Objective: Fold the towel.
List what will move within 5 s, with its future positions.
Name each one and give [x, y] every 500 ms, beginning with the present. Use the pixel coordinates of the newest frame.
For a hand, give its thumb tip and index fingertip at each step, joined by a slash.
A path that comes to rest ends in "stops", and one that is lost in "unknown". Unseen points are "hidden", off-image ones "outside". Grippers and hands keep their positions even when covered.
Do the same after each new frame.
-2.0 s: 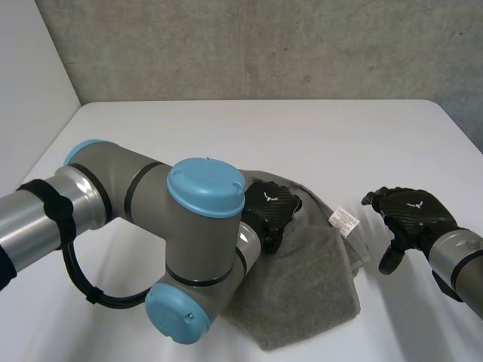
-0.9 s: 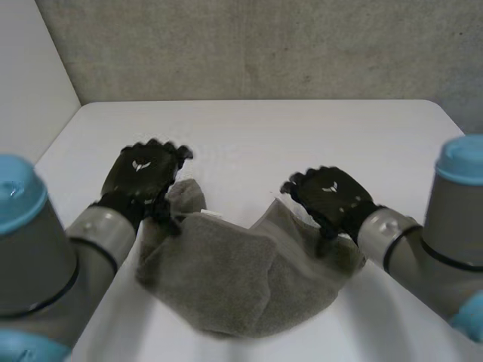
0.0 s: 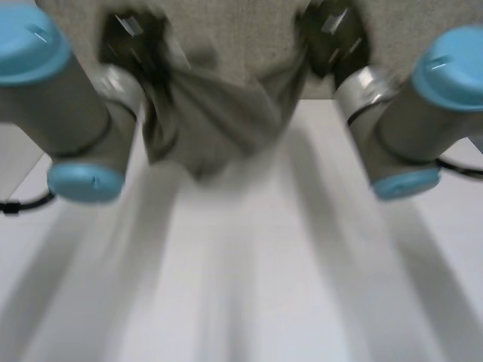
gray towel: [219, 115] [253, 132] [245, 197] [242, 223] [241, 224] [240, 224] [240, 224] [240, 224] [239, 224] [255, 218] [279, 184]
left robot hand: [165, 92]/[166, 57] [170, 173]/[179, 140] [164, 239]/[177, 180] [178, 259]/[196, 189] [201, 236]/[215, 173] [130, 213]/[127, 160] [164, 224]/[178, 167] [191, 246]/[216, 206] [186, 232]/[203, 202] [133, 195]/[147, 160] [75, 106]/[85, 75]
right robot hand: [315, 72]/[303, 41] [325, 163]/[308, 134] [344, 229]/[323, 193] [355, 270]/[330, 225] [352, 285]/[324, 233] [354, 278]/[329, 237] [357, 275]/[332, 237] [358, 276]/[333, 237] [361, 269]/[337, 231] [395, 220]/[374, 189] [431, 112]/[415, 89]

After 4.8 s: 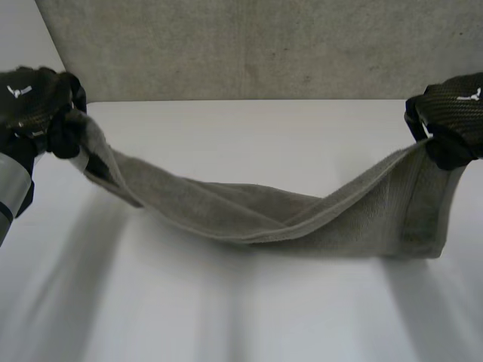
gray towel: [281, 209] [275, 147] [264, 168] [253, 189] [253, 189] [251, 173] [246, 124] [240, 60] [238, 147] [265, 183] [271, 200]
left robot hand: [69, 151]/[80, 113] [85, 39]/[92, 19] [108, 135]/[119, 112] [131, 230]/[146, 205] [138, 233]/[157, 195] [95, 176]/[111, 141] outside outside [122, 152]/[129, 124] [92, 197]/[105, 159] [107, 198]/[120, 167]
right robot hand: [440, 161]/[420, 138] [417, 38]/[406, 15] [398, 138]/[383, 113] [379, 239]/[360, 211] [378, 245]/[358, 217] [424, 186]/[405, 156] outside outside [370, 167]/[347, 138] [434, 192]/[406, 158] [423, 188]/[398, 159]

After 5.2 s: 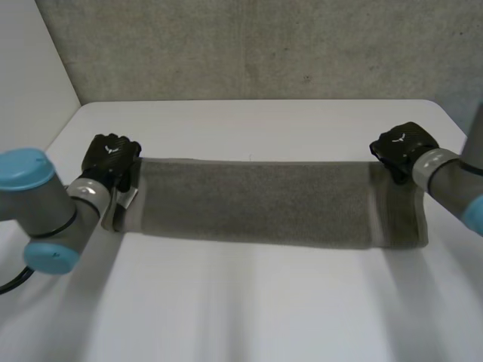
gray towel: [268, 202] [266, 201] [266, 201] [279, 202] [301, 205] [296, 207] [279, 209] [268, 212] stops
left robot hand: [125, 188]/[137, 162] [142, 179]/[152, 125] [138, 199]/[143, 138] [137, 207]/[139, 144] [137, 208]/[138, 146] [142, 173]/[144, 99] [171, 161]/[178, 77] [228, 220]/[248, 142] [250, 244]/[266, 173] [206, 222]/[206, 156] [195, 223]/[189, 155]
right robot hand: [398, 179]/[377, 155] [383, 179]/[363, 130] [403, 219]/[382, 167] [430, 232]/[411, 186] [462, 227]/[447, 192] [374, 199]/[352, 168] [292, 201]/[263, 162] [339, 273]/[312, 213] [338, 269]/[316, 216] [339, 260]/[319, 219] [352, 255]/[334, 220]

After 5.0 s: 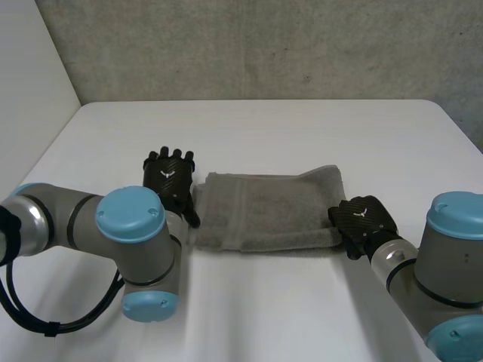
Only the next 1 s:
gray towel: [267, 211] [291, 227] [260, 230]
left robot hand: [195, 223]/[189, 155] [185, 179]/[178, 97] [180, 172]/[168, 90]
right robot hand: [352, 255]/[334, 220] [375, 235]/[349, 204] [248, 238]/[215, 189]

